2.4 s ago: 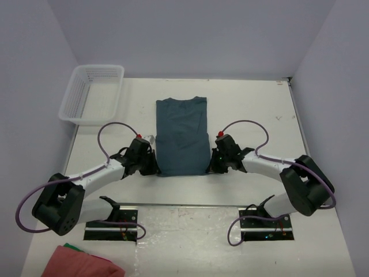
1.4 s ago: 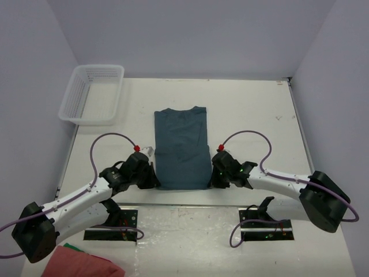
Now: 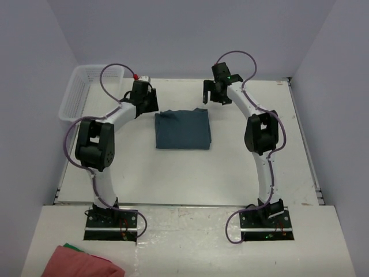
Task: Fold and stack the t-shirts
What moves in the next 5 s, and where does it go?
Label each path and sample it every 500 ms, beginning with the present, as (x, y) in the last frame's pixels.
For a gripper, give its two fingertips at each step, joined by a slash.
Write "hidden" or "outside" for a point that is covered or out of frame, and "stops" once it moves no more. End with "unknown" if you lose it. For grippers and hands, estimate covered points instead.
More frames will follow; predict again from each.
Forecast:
dark blue t-shirt: (183, 129) (183, 129) (183, 129) (183, 129) (183, 129) (181, 128) (175, 124) (168, 121) (164, 121) stops
robot's left gripper: (147, 108)/(157, 106) (161, 100)/(170, 99) (163, 113)/(171, 112) (161, 114)/(169, 113) (162, 116)/(170, 115) (165, 114)/(165, 114) (160, 101)/(160, 101) (148, 113)/(149, 113) (137, 102)/(152, 99) (160, 109)/(160, 109) (163, 126)/(163, 126)
robot's right gripper: (205, 102)/(221, 103) (206, 103)/(221, 103) (204, 121)/(217, 121) (197, 125)/(208, 125) (196, 127)/(203, 127) (196, 137)/(196, 137) (196, 140)/(196, 140) (194, 135)/(194, 135) (194, 134)/(194, 134) (178, 123)/(178, 123) (175, 131)/(175, 131)

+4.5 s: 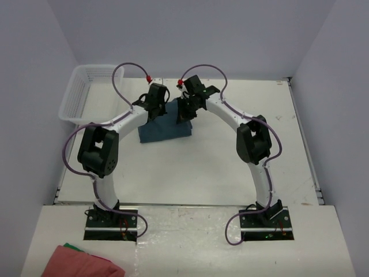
dark blue t-shirt: (164, 121) (164, 122) (164, 123) (164, 131) (169, 145) (169, 146) (168, 146) (169, 147) (174, 150) (178, 154) (178, 155)
robot's left gripper: (160, 110)/(160, 110) (162, 128)/(162, 128) (157, 136)/(157, 136) (160, 143)/(160, 143) (171, 160)/(171, 160) (170, 165)/(170, 165) (165, 165)/(165, 165) (160, 166)/(160, 166) (160, 167)/(160, 167) (160, 170)/(160, 170) (161, 142)/(168, 142)
robot's right gripper: (177, 123)/(177, 123) (175, 131)/(175, 131) (181, 137)/(181, 137) (191, 150)/(191, 150) (191, 149)/(191, 149) (183, 147)/(183, 147) (185, 144)/(185, 144) (188, 151)/(188, 151) (193, 161)/(193, 161) (201, 170)/(201, 170) (191, 137)/(198, 137)

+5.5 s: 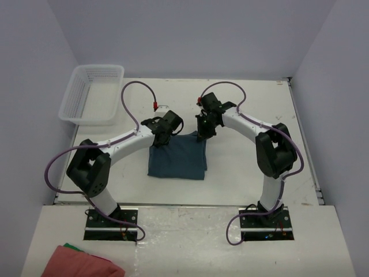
dark blue t-shirt: (178, 156) (178, 156) (177, 156) (174, 153) (174, 152) (174, 152) (174, 152) (174, 151) (174, 150) (176, 148) (180, 146)
robot's left gripper: (152, 140)/(159, 140) (151, 139)/(157, 139) (154, 138)/(154, 138) (152, 133)/(152, 133) (150, 132)/(152, 132) (150, 131)/(152, 130) (151, 130)/(152, 130) (152, 131)/(153, 130) (151, 129)/(151, 129) (152, 126)/(152, 126) (144, 125)/(151, 124)
robot's right gripper: (197, 141)/(197, 141) (196, 142)/(196, 142) (196, 147)/(196, 147) (195, 149)/(195, 149) (197, 143)/(198, 143) (195, 133)/(200, 133) (197, 135)/(202, 135) (197, 137)/(197, 137) (200, 136)/(200, 136) (203, 134)/(203, 134) (207, 131)/(208, 131)

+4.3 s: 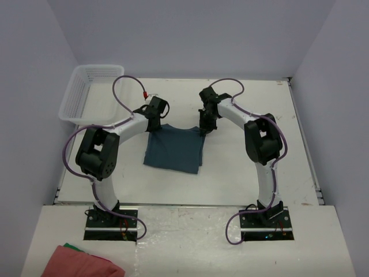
dark blue t-shirt: (175, 149) (178, 146) (182, 144) (183, 144) (183, 144) (183, 144) (182, 144) stops
robot's left gripper: (151, 128)/(151, 128) (151, 125)/(152, 125) (140, 120)/(151, 118) (156, 137)/(157, 136) (155, 144)/(157, 143) (157, 148)/(159, 147) (156, 153)/(156, 153) (156, 153)/(156, 153) (155, 146)/(155, 146) (156, 143)/(157, 143) (167, 135)/(168, 135)
robot's right gripper: (201, 135)/(201, 135) (204, 133)/(204, 133) (208, 129)/(212, 129) (208, 128)/(213, 128) (204, 129)/(209, 129) (205, 129)/(210, 129) (202, 133)/(202, 133) (200, 136)/(200, 136) (201, 133)/(201, 133) (203, 123)/(206, 123) (203, 143)/(207, 144)

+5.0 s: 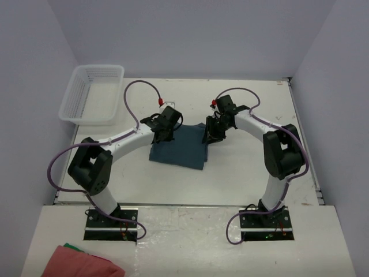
dark blue t-shirt: (180, 145) (180, 145) (180, 145) (179, 145) (179, 145) (178, 145) (176, 145) (174, 145) (182, 143) (198, 136) (229, 119)
robot's left gripper: (166, 137)/(167, 137) (168, 131)/(169, 131) (160, 130)/(162, 130) (159, 136)/(160, 136) (158, 137)/(159, 137) (158, 137)/(160, 137) (158, 137)/(160, 137) (158, 137)/(159, 137) (159, 138)/(160, 137) (173, 134)/(176, 134) (174, 143)/(178, 143)
robot's right gripper: (203, 142)/(207, 143) (204, 138)/(220, 141) (201, 147)/(216, 151) (199, 147)/(215, 152) (199, 143)/(215, 148) (198, 143)/(213, 149) (184, 142)/(198, 148) (185, 146)/(192, 149) (191, 145)/(192, 146) (209, 132)/(211, 132) (242, 113)/(244, 113)

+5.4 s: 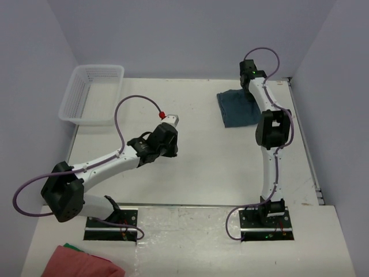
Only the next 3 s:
dark blue t-shirt: (242, 109) (254, 104) (263, 103) (267, 101) (269, 100) stops
robot's left gripper: (174, 149)/(177, 149) (174, 150)/(177, 151) (174, 153)/(177, 153) (174, 154)/(177, 154) (174, 155)/(177, 155) (173, 157)/(176, 158) (173, 155)/(176, 155)
robot's right gripper: (256, 100)/(257, 100) (269, 97)/(270, 97) (277, 96)/(279, 95) (282, 96)/(283, 96) (278, 96)/(293, 93) (278, 79)/(297, 77) (220, 95)/(240, 94)

